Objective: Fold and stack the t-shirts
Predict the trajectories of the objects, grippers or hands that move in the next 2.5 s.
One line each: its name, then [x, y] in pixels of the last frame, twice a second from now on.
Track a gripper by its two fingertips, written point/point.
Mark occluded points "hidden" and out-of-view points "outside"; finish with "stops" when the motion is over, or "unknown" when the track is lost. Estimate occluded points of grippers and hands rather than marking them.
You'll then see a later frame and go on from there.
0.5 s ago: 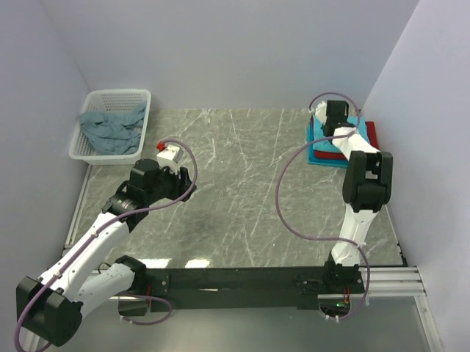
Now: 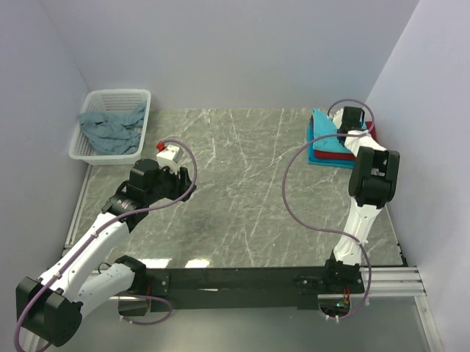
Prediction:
robot's left gripper: [183, 182]/[196, 186] [182, 182]/[195, 186] [182, 181]/[194, 185] [182, 181]/[195, 185] [162, 172]/[186, 176] [144, 170]/[169, 168]
robot's right gripper: [364, 144]/[367, 142] [365, 136]/[368, 134] [329, 135]/[331, 132] [332, 133]/[334, 130] [343, 127]/[373, 123] [348, 159]/[375, 167]

